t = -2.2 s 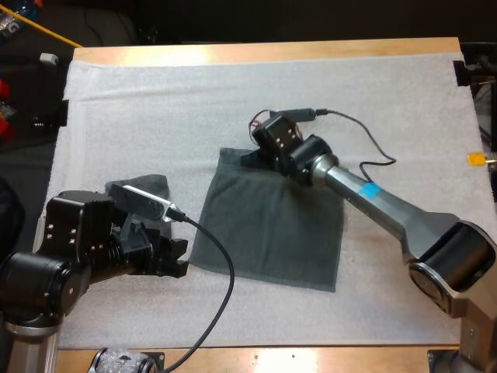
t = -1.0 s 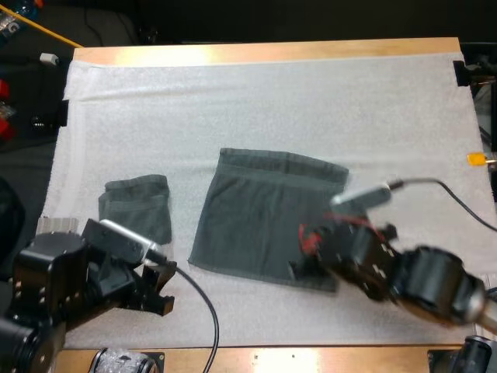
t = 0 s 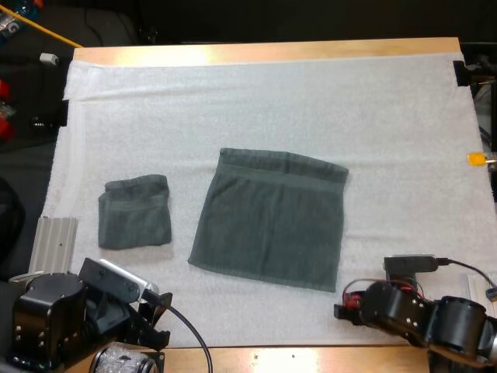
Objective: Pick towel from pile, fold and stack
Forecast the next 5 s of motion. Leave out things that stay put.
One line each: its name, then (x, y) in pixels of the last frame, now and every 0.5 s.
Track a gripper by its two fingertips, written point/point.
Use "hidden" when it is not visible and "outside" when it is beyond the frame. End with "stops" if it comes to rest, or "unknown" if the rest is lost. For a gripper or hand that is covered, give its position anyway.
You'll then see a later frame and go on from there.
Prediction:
dark green towel: (272, 219) (272, 219) (272, 219) (272, 219) (272, 223) (273, 224) (273, 224) (273, 224) (273, 229) (275, 243) (276, 252)
robot's left gripper: (142, 286)/(169, 295) (142, 286)/(169, 295) (142, 286)/(169, 295) (142, 286)/(169, 295) (160, 270)/(185, 278) (179, 256)/(202, 259) (192, 250)/(214, 252) (195, 257)/(217, 258) (205, 256)/(207, 256) (206, 265)/(207, 265) (213, 298)/(214, 298)
robot's right gripper: (347, 298)/(375, 288) (322, 291)/(345, 288) (315, 282)/(339, 282) (327, 278)/(333, 279) (328, 295)/(329, 295) (329, 295)/(330, 295) (330, 294)/(331, 294) (330, 294)/(331, 294) (330, 294)/(331, 294) (330, 281)/(331, 281) (339, 291)/(340, 291)

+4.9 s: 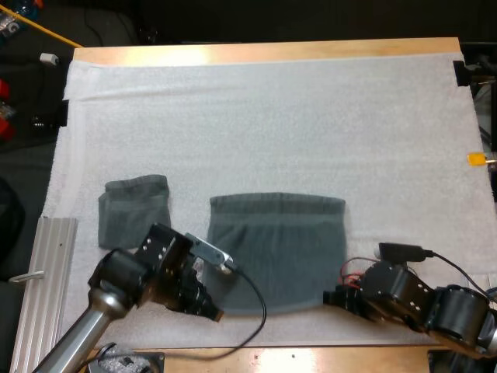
dark green towel: (276, 253) (277, 248) (278, 231) stops
robot's left gripper: (209, 295)/(210, 295) (229, 267)/(230, 267) (230, 228)/(231, 227) (222, 217)/(223, 217) (214, 207)/(234, 200) (210, 204)/(231, 198) (185, 232)/(210, 233) (168, 283)/(194, 289) (172, 276)/(197, 283) (176, 284)/(199, 290) (178, 289)/(201, 295)
robot's right gripper: (340, 287)/(342, 287) (342, 262)/(343, 262) (345, 230)/(346, 230) (346, 224)/(347, 224) (326, 205)/(343, 209) (341, 210)/(365, 206) (365, 238)/(391, 231) (386, 258)/(413, 251) (372, 231)/(399, 225) (345, 235)/(369, 229) (335, 235)/(357, 233)

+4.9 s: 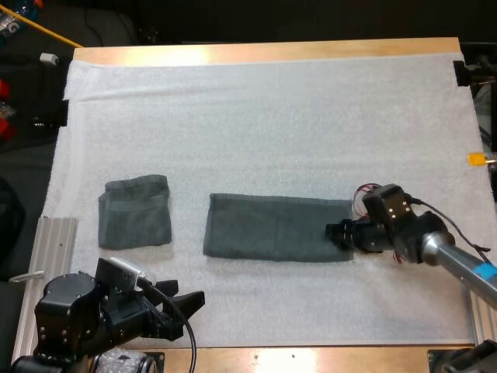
dark green towel: (279, 228) (279, 228) (283, 230) (346, 232) (322, 235) (312, 236) (310, 235) stops
robot's right gripper: (337, 236)/(360, 233) (325, 237)/(344, 237) (342, 239)/(343, 239) (406, 227)/(407, 227) (340, 234)/(341, 233) (305, 236)/(306, 236) (288, 240)/(315, 236) (262, 243)/(288, 237) (259, 255)/(285, 250) (288, 244)/(317, 233) (341, 257)/(373, 242)

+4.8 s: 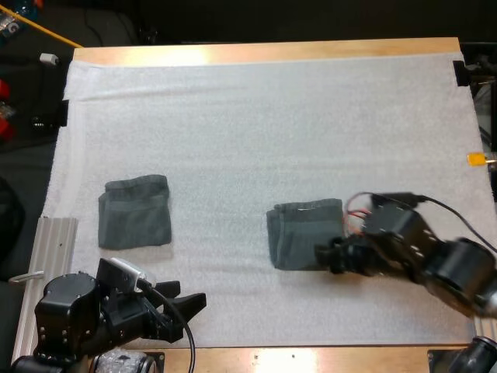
dark green towel: (308, 235) (308, 235) (308, 235) (308, 235) (308, 235) (308, 235) (308, 235) (310, 235) (322, 237) (233, 220) (159, 207)
robot's left gripper: (180, 290)/(202, 297) (180, 290)/(202, 297) (184, 259)/(207, 259) (211, 238)/(232, 232) (257, 232)/(279, 227) (264, 237)/(285, 229) (267, 241)/(288, 232) (296, 246)/(319, 238) (323, 251)/(326, 251) (254, 212)/(256, 211) (165, 209)/(167, 209)
robot's right gripper: (318, 250)/(348, 236) (365, 255)/(400, 241) (364, 255)/(399, 241) (365, 255)/(399, 242) (364, 254)/(399, 242) (366, 257)/(401, 244) (368, 259)/(403, 248) stops

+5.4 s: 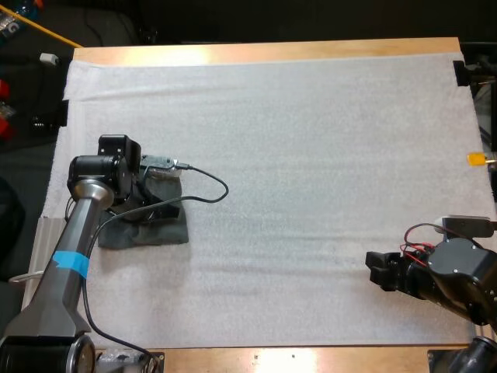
dark green towel: (148, 207) (142, 206) (137, 204) (134, 206) (133, 207) stops
robot's left gripper: (151, 209)/(153, 209) (130, 198)/(132, 198) (135, 208)/(137, 208) (106, 211)/(140, 207) (122, 203)/(153, 198) (102, 189)/(135, 184) (125, 209)/(155, 203) (136, 218)/(165, 212) (126, 181)/(155, 175) (130, 177)/(158, 170) (141, 181)/(168, 173)
robot's right gripper: (368, 259)/(403, 248) (368, 259)/(403, 248) (368, 259)/(403, 248) (363, 255)/(398, 243) (357, 249)/(391, 237) stops

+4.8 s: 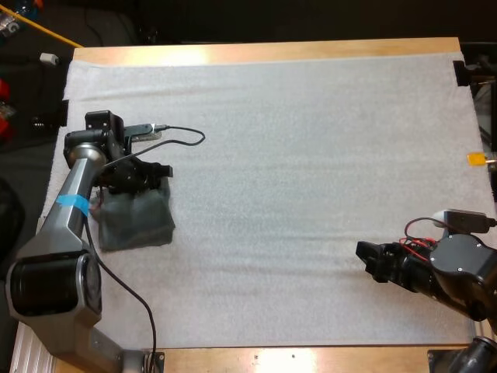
robot's left gripper: (139, 181)/(166, 173) (141, 173)/(167, 164) (122, 163)/(153, 154) (105, 183)/(139, 176) (100, 196)/(138, 193) (93, 219)/(134, 221) (85, 280)/(127, 283) (85, 327)/(127, 331) (90, 321)/(131, 327) (93, 271)/(134, 277) (111, 267)/(149, 272)
robot's right gripper: (358, 249)/(392, 239) (358, 249)/(392, 239) (360, 245)/(394, 232) (382, 215)/(419, 201) (436, 208)/(476, 202) (454, 226)/outside (471, 258)/outside (485, 295)/outside (478, 295)/outside (464, 267)/outside (454, 266)/outside

